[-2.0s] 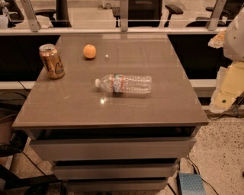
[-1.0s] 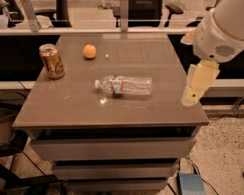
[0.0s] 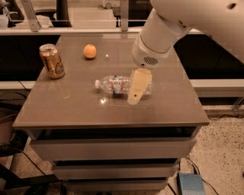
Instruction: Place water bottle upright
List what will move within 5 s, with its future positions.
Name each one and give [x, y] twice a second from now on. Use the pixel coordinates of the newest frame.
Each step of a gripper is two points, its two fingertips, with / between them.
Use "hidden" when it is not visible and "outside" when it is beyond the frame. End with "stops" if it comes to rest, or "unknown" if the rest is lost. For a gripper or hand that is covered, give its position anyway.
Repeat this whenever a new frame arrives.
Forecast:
clear plastic water bottle: [124, 85] [124, 85] [124, 85] [126, 81] [129, 77] [133, 61] [134, 53] [129, 50] [121, 50] [121, 52] [119, 58]
robot gripper: [132, 102]/[134, 51] [118, 108]/[121, 60] [110, 111]/[113, 67] [112, 99]/[116, 68] [114, 87]/[118, 69] [116, 66]/[122, 47] [116, 53]/[123, 35] [113, 48]/[122, 33] [107, 46]/[119, 32] [108, 48]/[120, 34] [106, 54]/[120, 40]

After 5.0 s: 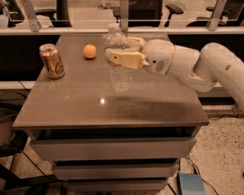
clear plastic water bottle: [119, 58] [116, 64] [116, 69] [117, 72] [118, 74] [119, 71] [121, 67] [112, 68] [109, 70] [111, 73] [115, 75]
robot gripper: [106, 54]/[120, 40] [104, 59]/[118, 46] [104, 66]/[118, 53] [107, 69]/[121, 56] [109, 70]/[123, 58] [109, 74]/[125, 56] [110, 85]/[130, 53] [118, 89]/[138, 50] [123, 88]/[142, 48] [126, 83]/[144, 46] [130, 74]/[144, 41]

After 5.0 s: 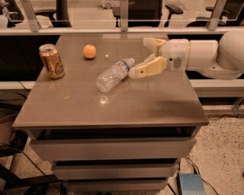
robot gripper: [130, 74]/[144, 41] [135, 69]/[149, 40] [140, 67]/[149, 36] [142, 68]/[146, 34] [140, 71]/[140, 32] [139, 79]/[126, 33] [142, 80]/[116, 32] [142, 76]/[109, 33] [141, 74]/[104, 36] [141, 73]/[100, 39] [145, 72]/[98, 46]

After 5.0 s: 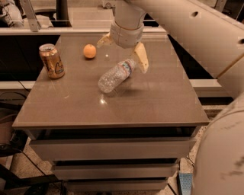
clear plastic water bottle: [116, 76] [116, 76] [116, 76] [116, 76] [116, 76] [114, 72] [110, 66] [110, 67] [113, 70] [117, 72] [118, 73]
robot gripper: [145, 72]/[98, 46] [148, 72]/[100, 50] [147, 75]/[102, 54] [143, 78]/[106, 58] [133, 78]/[116, 65] [128, 73]/[114, 62] [125, 66]/[109, 55] [125, 67]/[108, 56] [127, 66]/[108, 59] [129, 65]/[108, 62] [129, 65]/[108, 63]

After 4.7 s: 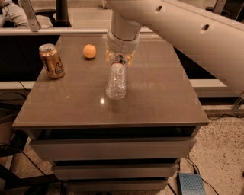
clear plastic water bottle: [117, 73] [118, 73] [118, 75] [119, 75] [123, 71] [126, 66] [126, 59] [125, 53] [124, 49] [120, 52] [115, 54]
robot gripper: [129, 64]/[108, 62] [128, 65]/[107, 63] [127, 66]/[107, 65] [126, 66]/[106, 65] [127, 62]/[107, 59] [128, 57]/[111, 55] [129, 49]/[113, 48] [130, 41]/[114, 41] [130, 36]/[115, 35] [126, 37]/[110, 39] [123, 39]/[104, 42]

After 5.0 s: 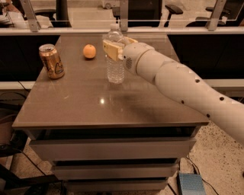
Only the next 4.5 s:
clear plastic water bottle: [115, 54] [115, 57] [115, 59] [115, 60] [114, 62] stops
robot gripper: [123, 39]/[104, 42] [123, 41]/[104, 45] [123, 43]/[104, 48] [123, 46]/[104, 50] [122, 48]/[102, 54] [126, 48]/[96, 60] [135, 47]/[91, 65] [143, 51]/[95, 70] [156, 63]/[111, 78] [167, 70]/[123, 84]

